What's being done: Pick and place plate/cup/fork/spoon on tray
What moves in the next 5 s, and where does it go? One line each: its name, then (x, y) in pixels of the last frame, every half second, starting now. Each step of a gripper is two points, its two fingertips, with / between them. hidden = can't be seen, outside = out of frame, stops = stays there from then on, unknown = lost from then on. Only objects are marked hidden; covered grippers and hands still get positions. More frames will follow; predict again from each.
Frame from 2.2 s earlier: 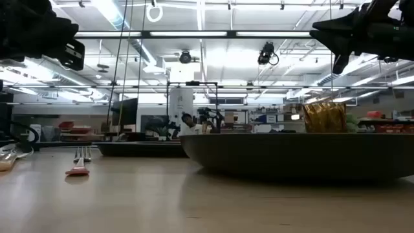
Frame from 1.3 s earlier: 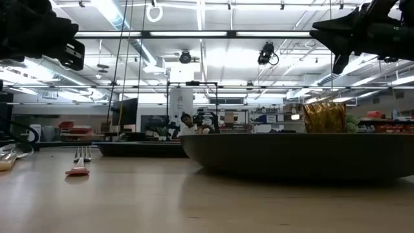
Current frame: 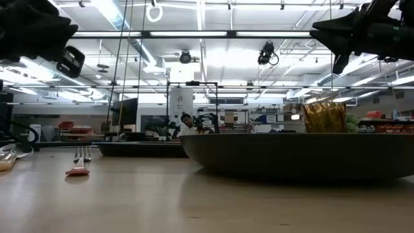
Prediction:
amber textured cup: (325, 129) (325, 129) (325, 129) (325, 129) (325, 129) (325, 129) (325, 129) (318, 124) (306, 114) (285, 111) (264, 121)
robot's left gripper: (75, 29)/(68, 23) (76, 17)/(70, 11) (87, 19)/(83, 15) outside outside (102, 17)/(100, 13) (102, 19)/(101, 15) stops
robot's right gripper: (312, 27)/(309, 34) (311, 29)/(309, 35) (305, 45)/(306, 49) (300, 80)/(303, 82) (306, 93)/(310, 96) (321, 105)/(323, 106) (326, 116)/(327, 117) (329, 118)/(329, 118) (319, 110)/(320, 110) (284, 99)/(284, 99) (266, 117)/(266, 117)

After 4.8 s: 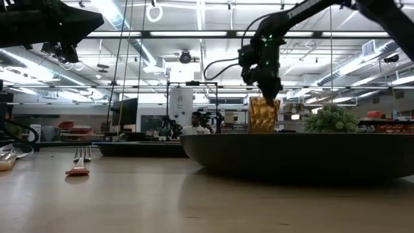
amber textured cup: (264, 116) (264, 128) stops
robot's right gripper: (267, 109)/(267, 109) (268, 122)/(269, 122) (270, 122)/(270, 122) (268, 123)/(270, 123) (264, 118)/(267, 118) (257, 101)/(262, 102) (229, 79)/(231, 82) (235, 68)/(233, 71) (243, 51)/(241, 53) (283, 74)/(281, 71) (328, 89)/(333, 91)

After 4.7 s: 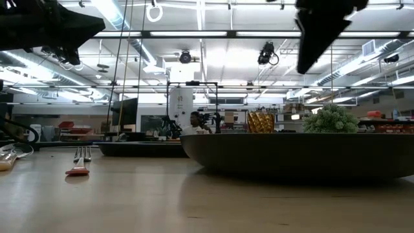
dark round plate: (309, 157) (309, 157) (309, 157) (323, 158) (331, 159) (305, 144) (274, 121) (260, 123) (246, 124) (247, 130) (249, 137)
robot's right gripper: (303, 73)/(302, 71) (345, 113)/(352, 116) (345, 142)/(352, 146) (346, 146)/(349, 148) (342, 146)/(342, 146) (311, 130)/(312, 130) (288, 123)/(288, 123) (284, 118)/(285, 118) (283, 122)/(283, 122) (287, 124)/(289, 124) (291, 119)/(296, 121)

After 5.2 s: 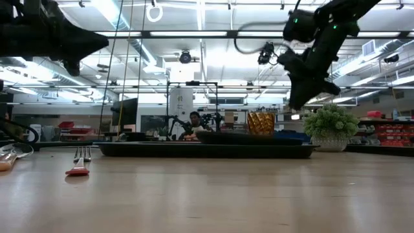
fork with orange-red handle: (80, 162) (80, 162) (80, 162) (80, 162) (80, 162) (80, 162) (78, 162) (68, 164) (60, 162) stops
robot's left gripper: (108, 43)/(107, 40) (114, 62)/(113, 58) (110, 86)/(111, 81) (98, 105)/(101, 100) (75, 121)/(82, 119) (64, 145)/(91, 143) (68, 167)/(89, 166) (66, 170)/(77, 170) (68, 166)/(70, 167) (69, 165)/(73, 166) (73, 165)/(74, 165)
robot's right gripper: (290, 107)/(294, 109) (277, 87)/(280, 88) (261, 83)/(263, 82) (259, 82)/(260, 80) (255, 70)/(255, 69) (256, 67)/(254, 67) (255, 58)/(253, 60) (256, 58)/(253, 60) stops

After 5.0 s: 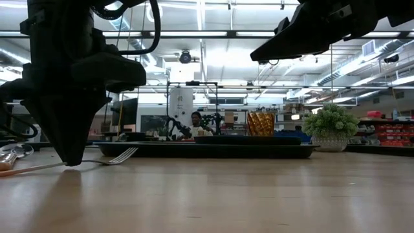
fork with orange-red handle: (60, 164) (61, 151) (93, 137) (125, 123) (141, 121) (148, 126) (155, 131) (159, 138) hidden hidden hidden
robot's left gripper: (73, 165)/(74, 165) (86, 147)/(87, 147) (117, 112)/(117, 111) (148, 114)/(148, 114) (152, 119)/(152, 119) (152, 119)/(152, 119) (163, 118)/(163, 118) (164, 136)/(164, 136) (169, 144)/(169, 144) (179, 145)/(184, 147) (165, 140)/(168, 142)
robot's right gripper: (255, 55)/(253, 57) (255, 55)/(252, 56) (255, 54)/(252, 55) (255, 54)/(252, 56) (253, 66)/(252, 66) (251, 80)/(251, 80) (252, 80)/(252, 80) (251, 74)/(250, 74) stops

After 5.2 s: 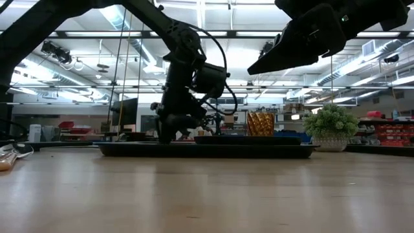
amber textured cup: (261, 130) (266, 130) (267, 130) (267, 130) (267, 130) (267, 130) (270, 130) stops
dark round plate: (248, 143) (256, 143) (257, 143) (257, 143) (257, 143) (257, 143) (262, 143) (265, 143) stops
black rectangular tray: (207, 150) (215, 150) (217, 150) (217, 150) (217, 150) (217, 150) (222, 150) (226, 150) stops
robot's left gripper: (163, 148)/(164, 149) (176, 153)/(177, 154) (178, 149)/(179, 150) (173, 148)/(175, 149) (169, 147)/(170, 148) (171, 152)/(172, 153) (177, 153)/(178, 154) (190, 149)/(191, 150) (198, 143)/(200, 144) (197, 144)/(203, 145) (194, 151)/(203, 153)
robot's right gripper: (250, 71)/(249, 71) (249, 66)/(248, 68) (249, 66)/(248, 67) (249, 66)/(248, 67) (248, 63)/(247, 64) (247, 61)/(246, 62) stops

